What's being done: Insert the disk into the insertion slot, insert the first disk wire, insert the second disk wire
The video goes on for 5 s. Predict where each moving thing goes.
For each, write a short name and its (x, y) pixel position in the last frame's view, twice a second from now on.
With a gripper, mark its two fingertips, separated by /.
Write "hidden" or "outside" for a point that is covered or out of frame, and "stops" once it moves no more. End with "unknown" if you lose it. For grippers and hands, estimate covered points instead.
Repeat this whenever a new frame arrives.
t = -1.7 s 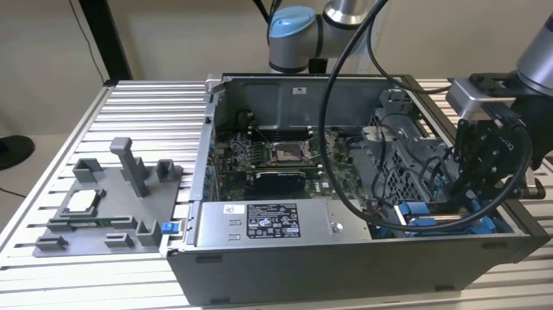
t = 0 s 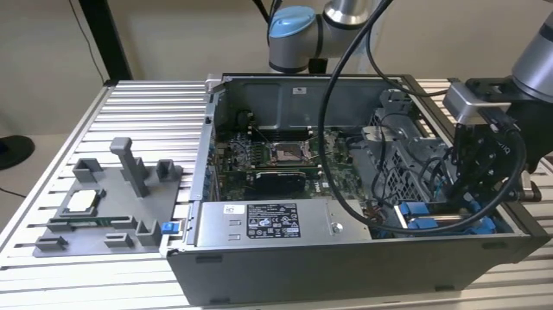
gripper: (455, 200)/(455, 200) (454, 201)/(454, 201) (444, 173)/(475, 222) (446, 171)/(478, 220) (452, 162)/(486, 212) (460, 151)/(496, 201) (468, 140)/(507, 190) (481, 139)/(523, 188) (486, 136)/(528, 184) (485, 132)/(528, 177) (482, 127)/(523, 170)

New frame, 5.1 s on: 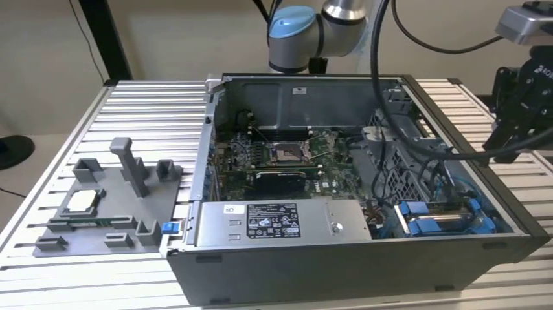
gripper: (482, 127)/(524, 169) (481, 126)/(522, 166) (478, 127)/(518, 166) (476, 130)/(517, 168) (473, 132)/(513, 170) (472, 134)/(513, 170) (472, 134)/(513, 170) (472, 133)/(512, 169) (472, 133)/(512, 169) (485, 157)/(485, 157) (484, 157)/(484, 157)

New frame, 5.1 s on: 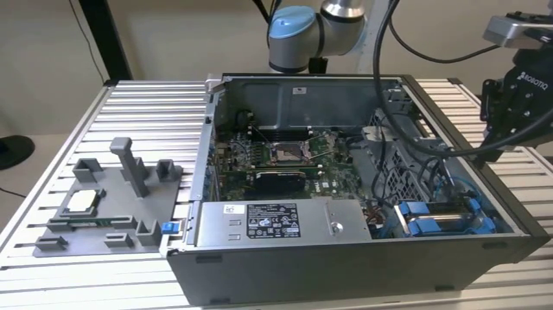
gripper: (484, 157)/(484, 157) (470, 133)/(510, 169) (470, 133)/(510, 169) (470, 134)/(511, 170) (471, 135)/(513, 170) (473, 137)/(517, 172) (473, 138)/(517, 172) (473, 138)/(517, 173) (487, 162)/(487, 162) stops

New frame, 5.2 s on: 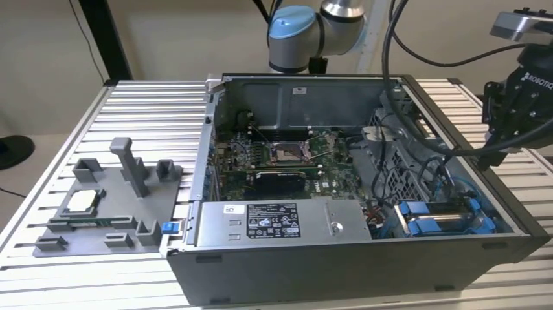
disk data wire with black plug: (480, 164) (471, 168) (463, 172) (456, 176) (453, 180) (450, 181) (447, 182) (446, 187) (445, 191) (446, 195) (444, 196)
gripper: (486, 160)/(486, 160) (477, 163)/(477, 163) (467, 167)/(467, 167) (463, 172)/(463, 172) (460, 177)/(460, 177) (459, 176)/(459, 176) (454, 173)/(454, 173) (453, 177)/(453, 177) (451, 183)/(451, 183) (452, 187)/(452, 187) (451, 189)/(451, 189)

